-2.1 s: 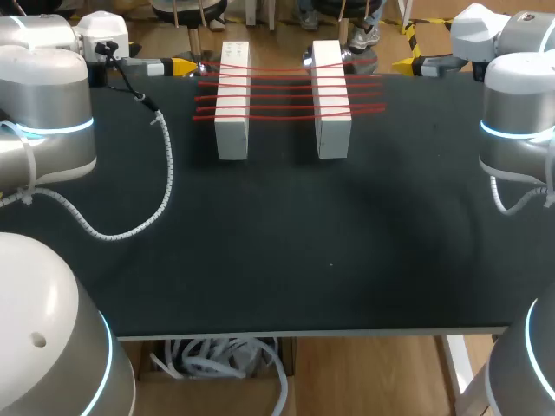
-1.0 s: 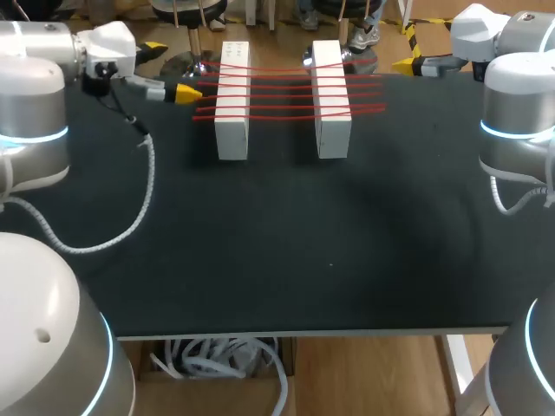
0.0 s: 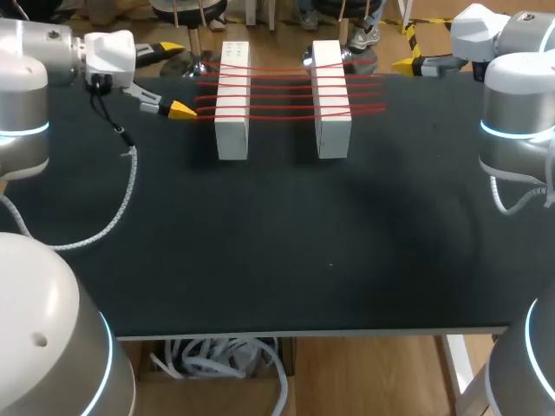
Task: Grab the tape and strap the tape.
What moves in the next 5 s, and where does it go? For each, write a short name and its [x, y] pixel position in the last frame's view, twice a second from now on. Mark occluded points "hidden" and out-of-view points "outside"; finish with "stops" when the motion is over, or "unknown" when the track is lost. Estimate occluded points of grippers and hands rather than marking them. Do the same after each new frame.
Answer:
robot's left gripper: [189, 79] [205, 92] [215, 104] [212, 115] [196, 118] [186, 120] [185, 117] [191, 116] [193, 118] stops

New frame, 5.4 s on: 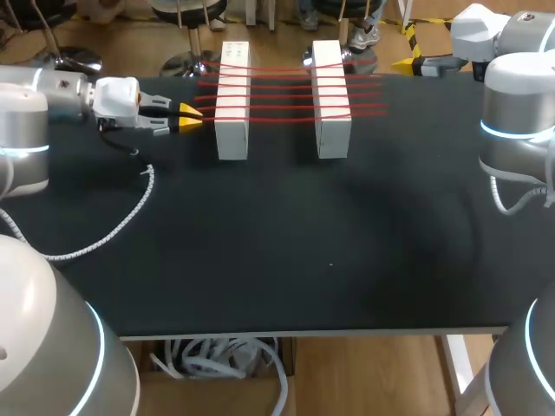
red wire: [289, 120] [290, 127] [290, 127] [290, 127] [291, 111] [306, 100] [316, 99] [319, 97] [322, 95] stops
robot's left gripper: [196, 117] [203, 105] [211, 102] [210, 99] [209, 91] [217, 83] [226, 81] [227, 85] stops
robot's right gripper: [421, 45] [421, 45] [421, 45] [421, 45] [421, 45] [421, 45] [421, 45] [421, 45] [421, 45] [439, 44] [451, 90]

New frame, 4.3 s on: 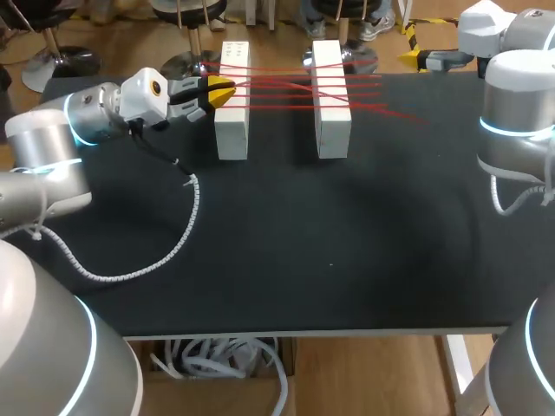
robot's right gripper: [430, 40] [447, 69] [444, 122] [441, 143] [438, 145] [427, 154] [419, 171] [416, 168] [412, 160] [409, 154] [394, 144]

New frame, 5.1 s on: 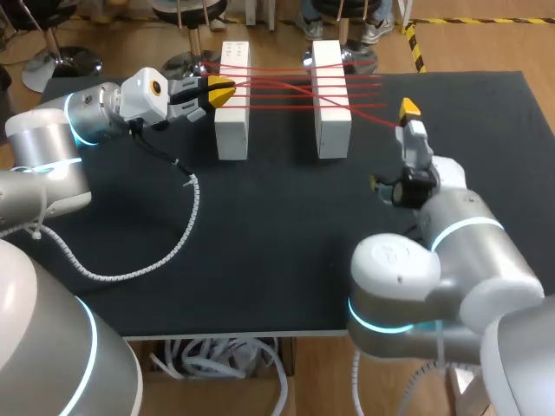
robot's right gripper: [390, 142] [387, 118] [387, 105] [393, 100] [403, 101] [411, 99] [413, 99] [408, 98] [403, 101] [401, 105] [401, 106]

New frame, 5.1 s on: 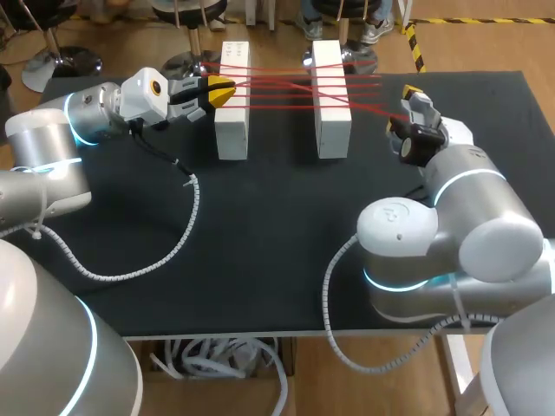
red wire: [328, 95] [329, 94] [331, 88] [333, 92] [334, 97] [333, 99] [332, 100] [333, 101] [334, 103] [335, 105] [336, 107]
robot's right gripper: [401, 107] [399, 105] [398, 104] [400, 102] [400, 96] [397, 96] [397, 97] [397, 83] [394, 89] stops

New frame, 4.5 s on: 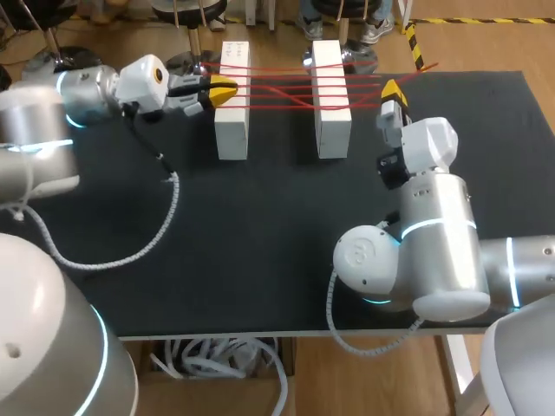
red wire: [335, 105] [336, 107] [337, 110] [339, 111] [340, 111] [342, 114] [344, 116] [343, 115] stops
robot's left gripper: [230, 86] [231, 84] [239, 77] [242, 75] [249, 65] [268, 83] [275, 84] [270, 80] stops

